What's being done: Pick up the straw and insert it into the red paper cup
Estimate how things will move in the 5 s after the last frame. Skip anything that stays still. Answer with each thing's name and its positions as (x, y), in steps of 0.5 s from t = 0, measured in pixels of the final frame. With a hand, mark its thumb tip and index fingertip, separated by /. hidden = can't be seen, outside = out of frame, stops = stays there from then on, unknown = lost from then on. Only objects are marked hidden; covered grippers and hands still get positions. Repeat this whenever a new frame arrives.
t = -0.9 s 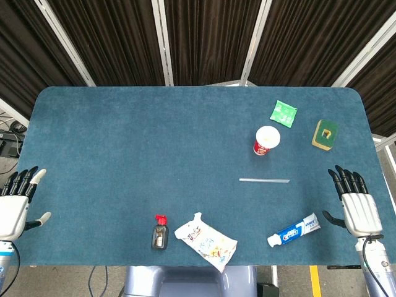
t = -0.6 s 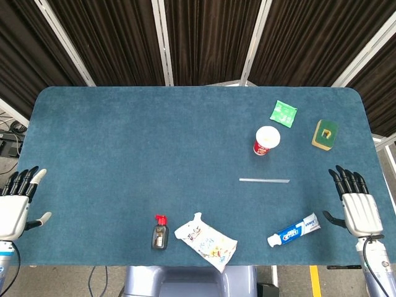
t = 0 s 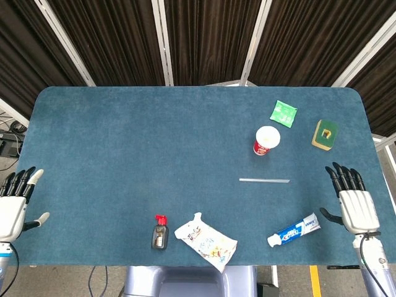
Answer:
translucent plastic straw: (264, 181) (264, 181) (264, 181) (264, 181) (264, 181) (264, 181) (264, 181) (265, 181) (263, 180) (275, 169) (290, 138)
right robot hand: (321, 209)/(326, 167) (296, 182)/(296, 161) (272, 178)/(271, 166) (268, 180)/(268, 170) (265, 180)/(265, 172) (263, 181)/(263, 175) (262, 182)/(262, 177) (262, 182)/(262, 179) (261, 182)/(261, 178) (274, 172)/(274, 167) (289, 141)/(290, 136)

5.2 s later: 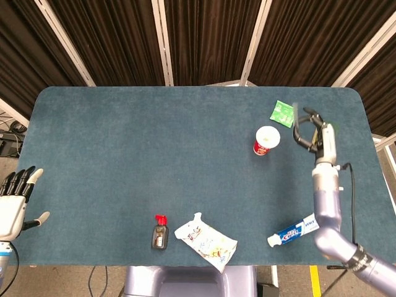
translucent plastic straw: (296, 123) (294, 105) (286, 114) (279, 120) (277, 121) (277, 122) (273, 128) (268, 137) hidden hidden hidden
right robot hand: (295, 127)/(296, 122) (291, 112)/(293, 106) (284, 121)/(286, 115) (277, 126)/(279, 120) (275, 127)/(277, 121) (275, 128)/(277, 123) (274, 131)/(276, 126) (275, 132)/(275, 122) (280, 136)/(284, 121) (302, 164)/(311, 134) (329, 202)/(336, 161)

